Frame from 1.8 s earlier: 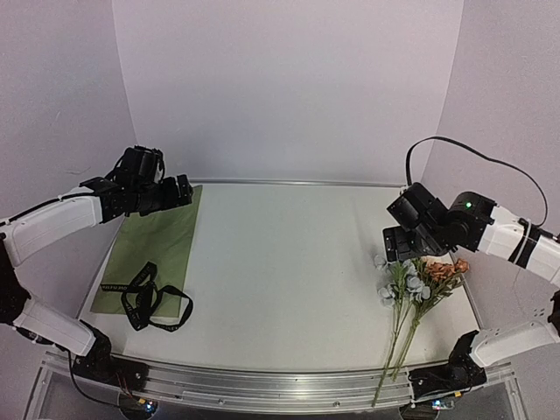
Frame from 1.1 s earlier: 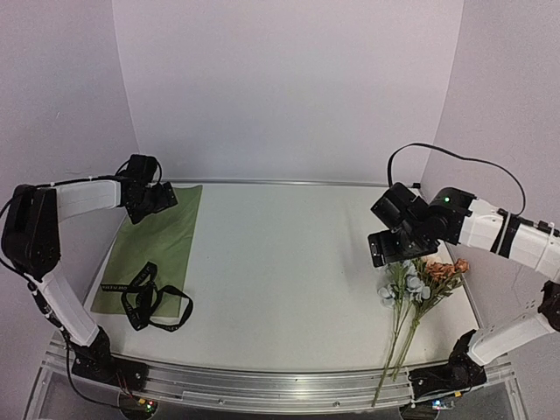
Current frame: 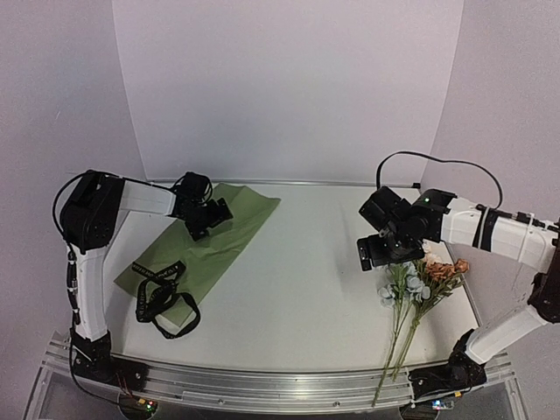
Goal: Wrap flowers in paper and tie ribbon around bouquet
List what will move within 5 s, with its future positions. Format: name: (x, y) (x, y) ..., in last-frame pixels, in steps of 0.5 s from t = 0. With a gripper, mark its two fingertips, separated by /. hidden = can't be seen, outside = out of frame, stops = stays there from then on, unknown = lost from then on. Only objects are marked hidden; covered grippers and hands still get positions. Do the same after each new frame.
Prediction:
green and tan wrapping paper: (200, 249) (215, 248) (230, 248) (241, 248) (252, 248) (260, 248) (264, 248) (269, 250) (278, 254) (286, 258) (286, 258)
black printed ribbon: (164, 298) (166, 298) (169, 298) (169, 295) (170, 292) (170, 290) (171, 290) (167, 291) (153, 291) stops
left gripper: (198, 239)/(230, 216) (190, 259)/(222, 236) (182, 278)/(212, 255) (157, 284)/(185, 260) (132, 290)/(158, 265) (128, 291)/(153, 268) (161, 284)/(187, 265) (170, 284)/(197, 266) (121, 295)/(147, 271) (121, 271)/(153, 248) (191, 223)/(219, 211)
right gripper: (365, 270)/(394, 263) (313, 253)/(339, 253) (265, 238)/(289, 244) (276, 240)/(297, 246) (287, 241)/(306, 248) (294, 243)/(312, 249) (298, 244)/(315, 249) (302, 245)/(319, 250) (310, 250)/(326, 253) (320, 255)/(339, 259) (332, 258)/(361, 270)

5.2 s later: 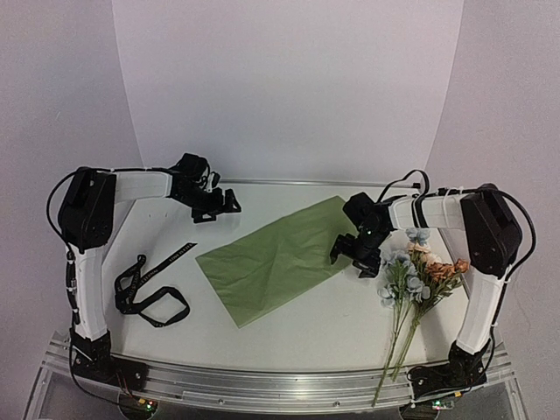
green and tan wrapping paper: (286, 258) (285, 258) (264, 251) (263, 254) (262, 256) (261, 259) (245, 248) (224, 239) (232, 235) stops
left gripper: (214, 220)/(241, 210) (238, 224)/(261, 217) (251, 232)/(267, 224) (266, 232)/(278, 224) (281, 232)/(291, 225) (297, 232)/(303, 225) (285, 222)/(289, 218) (261, 219)/(264, 217) (265, 222)/(269, 219) (267, 225)/(270, 223) (267, 227)/(270, 224)
right gripper: (332, 262)/(361, 276) (327, 249)/(349, 264) (309, 237)/(328, 251) (305, 234)/(320, 247) (301, 231)/(312, 243) (296, 227)/(304, 239) (304, 218)/(313, 234) (302, 177)/(321, 196) (300, 188)/(316, 205) (304, 186)/(318, 202) (309, 194)/(316, 202)

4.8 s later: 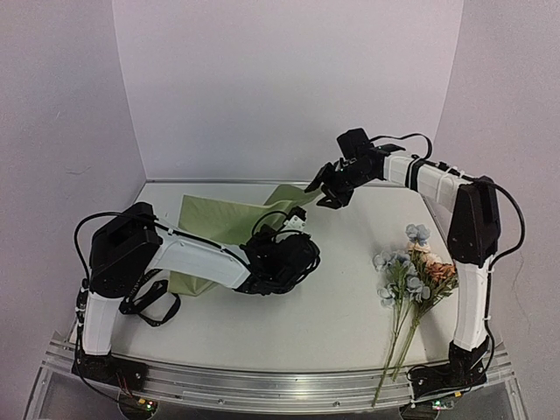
green and tan wrapping paper: (231, 235) (232, 234) (248, 246) (254, 253) (248, 255) (243, 257) (250, 255) (244, 250) (229, 237) (251, 248) (253, 253)
left gripper: (267, 227)/(270, 224) (267, 228)/(270, 225) (241, 190)/(248, 181) (241, 184)/(253, 173) (262, 202)/(272, 197) (267, 209)/(270, 206) (258, 208)/(261, 205) (253, 200)/(255, 197) (265, 187)/(268, 184) (266, 197)/(269, 193) (251, 199)/(253, 196)
right gripper: (305, 191)/(317, 204) (312, 197)/(314, 199) (313, 180)/(315, 182) (310, 168)/(312, 171) (303, 165)/(305, 169) (300, 166)/(302, 170) (305, 171)/(307, 174) (306, 178)/(309, 181) (307, 193)/(321, 200) (316, 197)/(341, 211) (315, 201)/(344, 215)

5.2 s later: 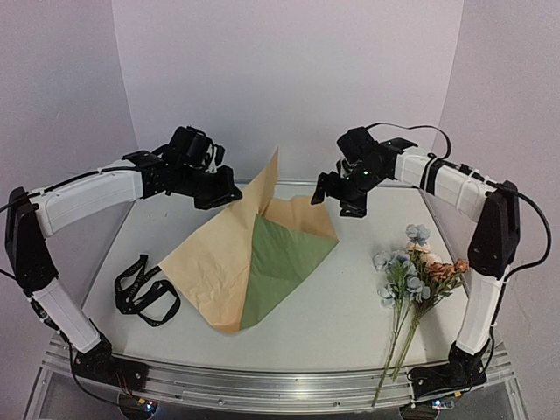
green and tan wrapping paper: (248, 253) (250, 245) (259, 237) (264, 234) (267, 233) (267, 235) (267, 237) (267, 238) stops
left gripper: (240, 199)/(242, 195) (213, 213)/(216, 211) (208, 212)/(210, 210) (211, 203)/(214, 201) (214, 196)/(218, 194) (219, 207)/(225, 205) (225, 218)/(233, 216) stops
right gripper: (312, 203)/(340, 214) (280, 196)/(299, 211) (282, 215)/(296, 233) (300, 217)/(319, 233) (318, 219)/(341, 232) (317, 223)/(338, 236) (316, 226)/(336, 239) (316, 237)/(333, 249) (316, 261)/(329, 270) (316, 286)/(324, 292) (316, 310)/(320, 314)

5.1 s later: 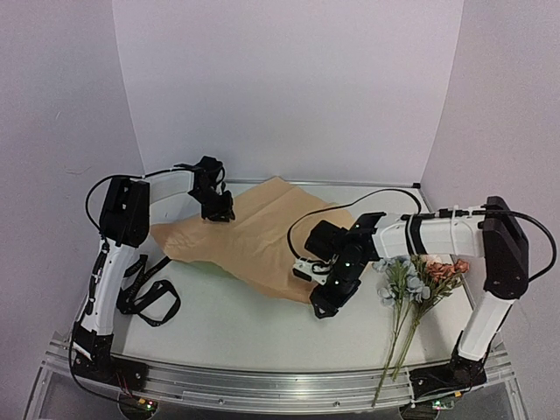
green and tan wrapping paper: (265, 242) (265, 249) (265, 257) (265, 263) (265, 263) (266, 264) (271, 266) (276, 269) (275, 271) (274, 274) (274, 276)
blue flower stem: (400, 293) (400, 293) (400, 293) (400, 293) (403, 293) (408, 297) (411, 268) (392, 236) (342, 228) (292, 221) (270, 221)
peach flower stem: (418, 295) (418, 295) (418, 295) (418, 295) (414, 293) (404, 284) (403, 256) (384, 227) (336, 221) (287, 215) (270, 215)
orange flower stem: (432, 296) (432, 296) (432, 296) (432, 296) (426, 296) (419, 289) (420, 260) (403, 230) (352, 222) (301, 215) (284, 215)
left gripper: (228, 220)/(235, 219) (229, 222)/(239, 218) (229, 224)/(243, 217) (232, 229)/(249, 220) (250, 254)/(261, 249) (263, 274)/(272, 271) (275, 289)/(281, 286) (287, 294)/(292, 292) (260, 282)/(266, 279) (232, 271)/(241, 266) (222, 268)/(231, 263)
right gripper: (316, 313)/(319, 317) (340, 314)/(356, 320) (367, 316)/(398, 323) (391, 316)/(434, 325) (391, 312)/(424, 325) (403, 310)/(409, 314) (409, 286)/(416, 287) (393, 252)/(400, 254) (343, 242)/(350, 244) (293, 231)/(299, 234) (274, 237)/(283, 239)

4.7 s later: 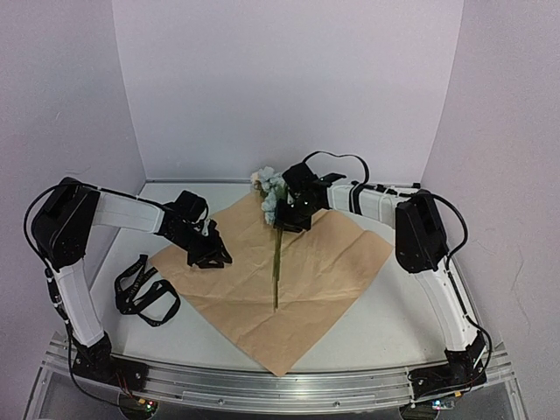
blue flower stem: (275, 219) (268, 222) (260, 225) (260, 225) (259, 223) (257, 222) (257, 218) (274, 181) (280, 186) (281, 201) (281, 206)
peach flower stem: (270, 213) (270, 217) (270, 221) (271, 221) (270, 222) stops
orange flower stem: (283, 213) (284, 216) (285, 219) (286, 220) (285, 221) stops
right gripper: (277, 228)/(283, 230) (273, 241)/(283, 243) (269, 255)/(283, 256) (268, 262)/(283, 262) (270, 261)/(281, 261) (273, 256)/(279, 257) (274, 256)/(280, 256) (281, 223)/(287, 224) (283, 227)/(289, 228) (283, 241)/(289, 242) (281, 246)/(288, 248)

